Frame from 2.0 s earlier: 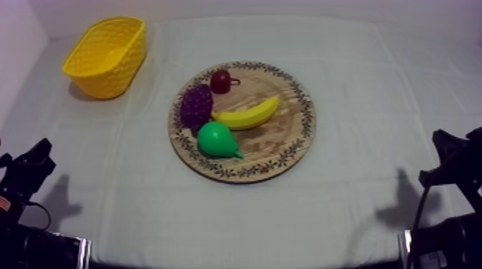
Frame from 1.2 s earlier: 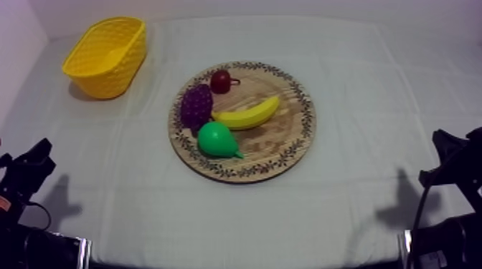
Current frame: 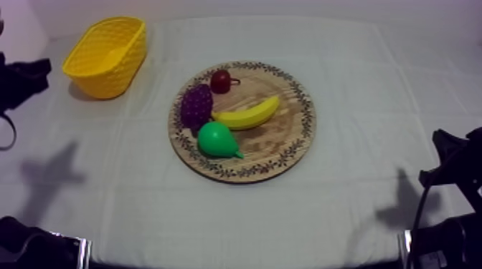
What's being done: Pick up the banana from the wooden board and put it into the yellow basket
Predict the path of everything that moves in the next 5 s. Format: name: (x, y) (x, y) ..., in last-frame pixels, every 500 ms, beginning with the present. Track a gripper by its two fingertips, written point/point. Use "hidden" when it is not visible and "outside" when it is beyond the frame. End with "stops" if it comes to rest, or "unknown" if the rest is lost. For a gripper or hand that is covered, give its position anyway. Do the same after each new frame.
robot's left gripper: (49, 70)/(49, 70) (67, 11)/(67, 11) (115, 2)/(115, 2) (186, 32)/(186, 32) (204, 62)/(204, 62) (213, 92)/(213, 92) (234, 103)/(234, 103) (232, 100)/(235, 107) (220, 85)/(243, 127) (234, 92)/(253, 133) (235, 95)/(254, 132)

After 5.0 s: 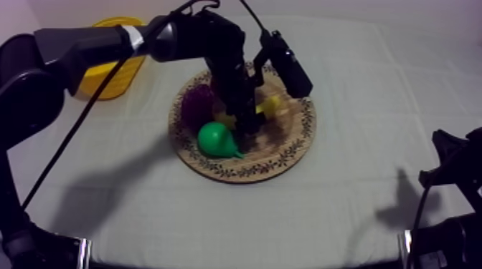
yellow banana: (248, 116) (248, 116) (247, 115) (247, 113) (243, 108) (233, 46) (136, 7) (93, 23) (93, 44) (100, 64) hidden
robot's left gripper: (235, 95)/(254, 132) (237, 100)/(256, 135) (241, 106)/(254, 129) (246, 113)/(254, 126) (246, 109)/(254, 122) (244, 53)/(256, 66) outside (92, 26)/(103, 27) (99, 50)/(110, 50) (100, 49)/(119, 53) (87, 13)/(96, 14)

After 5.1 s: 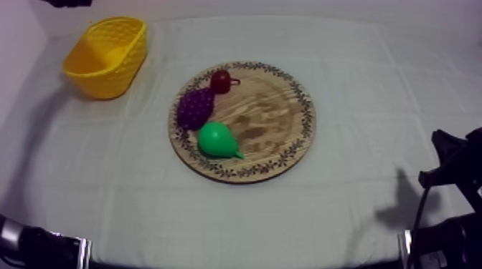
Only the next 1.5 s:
robot's left gripper: (84, 4)/(88, 4) outside (21, 51)/(21, 51) (38, 136)/(39, 136)

